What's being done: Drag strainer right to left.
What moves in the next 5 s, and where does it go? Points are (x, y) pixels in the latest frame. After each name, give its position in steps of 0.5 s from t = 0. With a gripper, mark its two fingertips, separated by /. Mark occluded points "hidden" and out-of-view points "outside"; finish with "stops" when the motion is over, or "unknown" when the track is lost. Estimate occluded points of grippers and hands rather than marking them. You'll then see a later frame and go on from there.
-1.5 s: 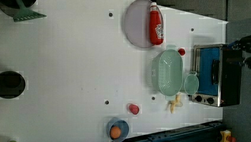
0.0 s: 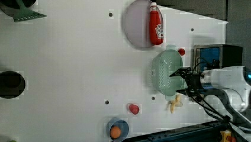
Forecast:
green oval strainer: (167, 73) (167, 73) (167, 73) (164, 72) (158, 71) (145, 74) (138, 74) (127, 74) (118, 74) (109, 75) (102, 75)
black two-finger gripper: (169, 76)/(176, 91) (163, 68)/(167, 83) (159, 69)/(159, 85) (156, 68)/(156, 85) (148, 67)/(148, 85) (134, 69)/(133, 89) (126, 68)/(125, 89) (115, 65)/(113, 87) (104, 68)/(104, 89) (93, 71)/(94, 92) (95, 70)/(97, 91)

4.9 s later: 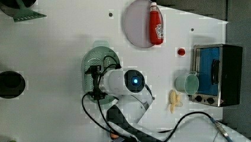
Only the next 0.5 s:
black two-finger gripper: (85, 73)/(87, 94) (125, 63)/(132, 84)

